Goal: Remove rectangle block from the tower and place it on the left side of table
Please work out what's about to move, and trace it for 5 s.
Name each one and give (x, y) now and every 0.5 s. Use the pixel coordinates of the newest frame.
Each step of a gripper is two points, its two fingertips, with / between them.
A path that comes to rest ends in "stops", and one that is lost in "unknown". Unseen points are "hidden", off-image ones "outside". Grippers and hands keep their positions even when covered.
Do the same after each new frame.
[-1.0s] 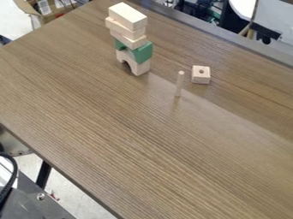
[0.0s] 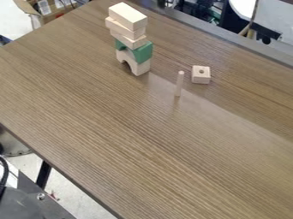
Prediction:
plain wooden rectangular block: (128, 16) (128, 16) (128, 16) (128, 16) (128, 16) (128, 16) (128, 16) (108, 11) (88, 7) (68, 2) (61, 22)
robot gripper: (161, 8)/(194, 1) (142, 11)/(178, 4) (130, 13)/(164, 5) (124, 11)/(155, 2) (120, 11)/(149, 2) (118, 16)/(145, 8) (115, 20)/(141, 13) outside outside outside outside

